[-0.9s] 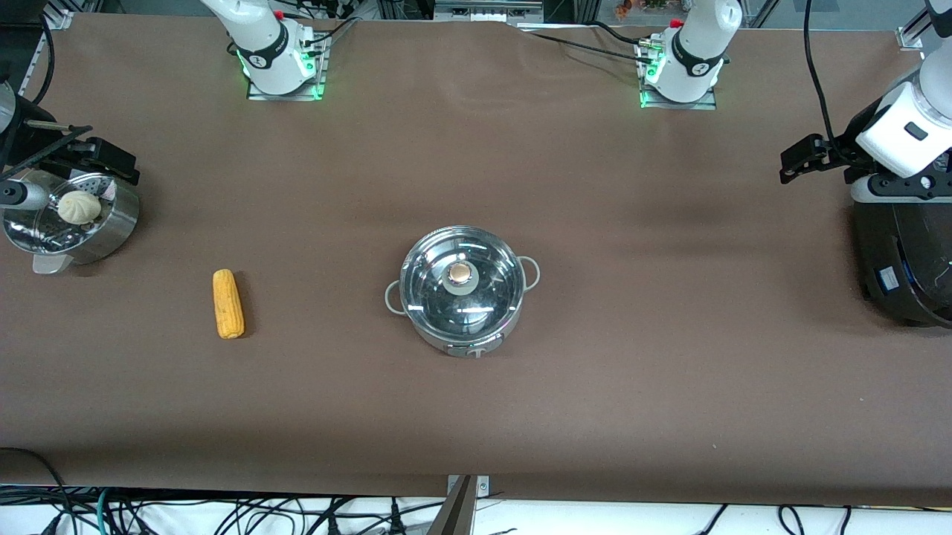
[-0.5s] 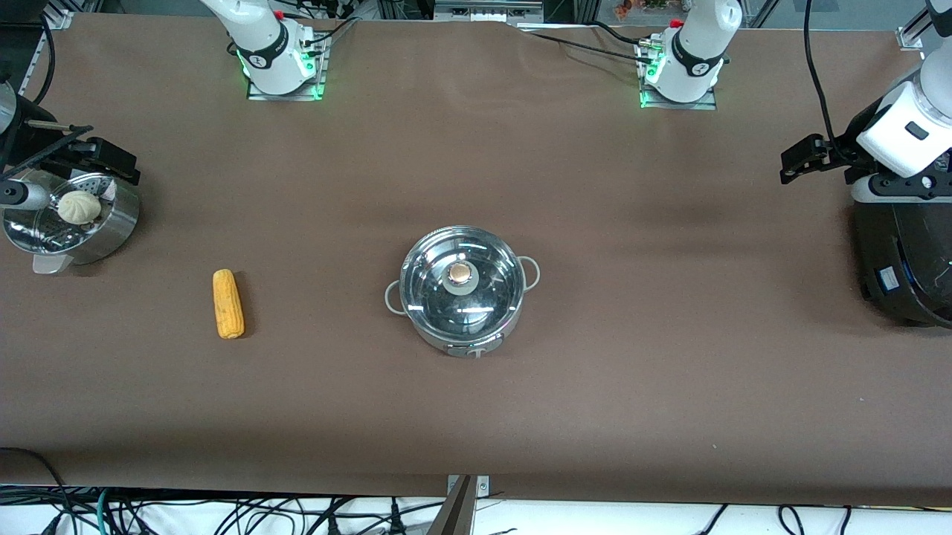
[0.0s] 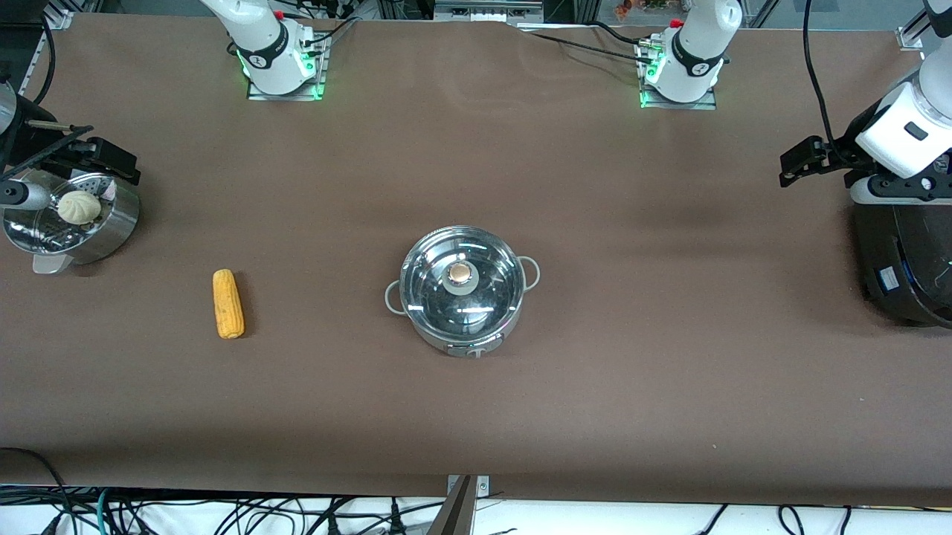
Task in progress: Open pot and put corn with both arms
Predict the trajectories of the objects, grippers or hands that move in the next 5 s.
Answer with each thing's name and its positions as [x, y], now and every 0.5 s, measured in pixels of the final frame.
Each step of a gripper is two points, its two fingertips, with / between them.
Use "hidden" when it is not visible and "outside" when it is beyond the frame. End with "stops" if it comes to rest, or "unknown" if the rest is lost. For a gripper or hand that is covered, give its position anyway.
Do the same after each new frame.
yellow corn cob: [228, 303] [228, 303] [228, 303] [228, 303] [228, 303] [228, 303] [229, 306] [230, 303] [232, 277] [267, 272] [380, 278]
glass pot lid with knob: [461, 282] [461, 282] [461, 282] [461, 282] [461, 282] [461, 282] [461, 282] [461, 282] [468, 280] [524, 265] [672, 284]
robot's left gripper: [784, 181]/[844, 182] [782, 181]/[843, 183] [782, 182]/[842, 183] [754, 179]/[811, 184] [613, 222]/[665, 242] [479, 262]/[525, 284] [443, 267]/[486, 284] [438, 270]/[477, 286] [445, 275]/[468, 284] [506, 253]/[534, 260] [675, 288]/[702, 295]
robot's right gripper: [72, 173]/[134, 179] [72, 173]/[134, 179] [72, 173]/[134, 179] [79, 191]/[139, 197] [167, 288]/[212, 282] [197, 306]/[235, 290] [203, 314]/[239, 297] [224, 312]/[244, 303] [229, 280]/[245, 276] [257, 276]/[274, 274] [388, 281]/[405, 283]

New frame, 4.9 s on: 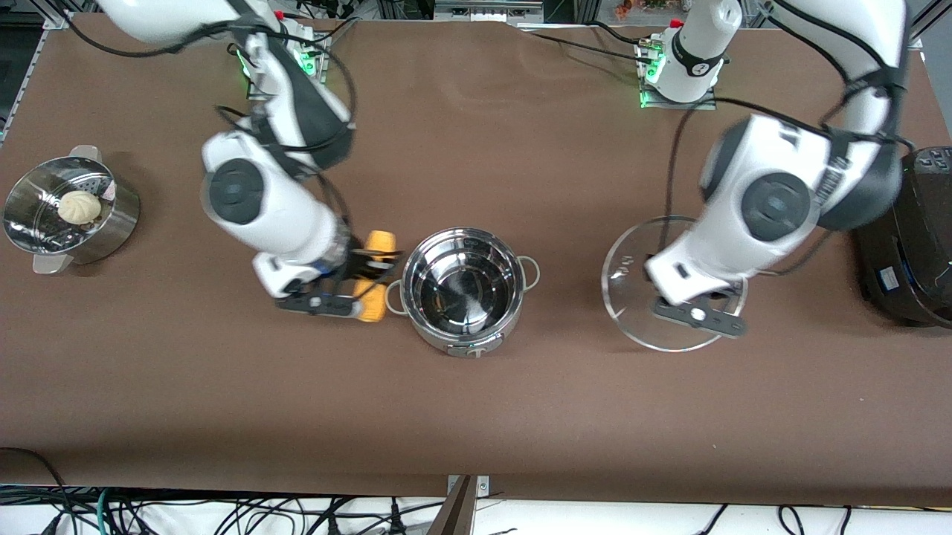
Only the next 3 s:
yellow corn cob: [375, 276] [407, 284] [439, 291] [471, 298] stops
robot's left gripper: [659, 285]/[686, 293] [674, 285]/[696, 292] [683, 267]/[717, 278] [744, 205]/[804, 215] [794, 200]/[859, 205] [797, 209]/[860, 210] [795, 212]/[857, 209]
robot's right gripper: [366, 279]/[383, 280] [434, 305]/[450, 307] [459, 299]/[479, 300] [422, 287]/[467, 289] [225, 275]/[279, 278] [113, 264]/[166, 274] [114, 233]/[167, 242]

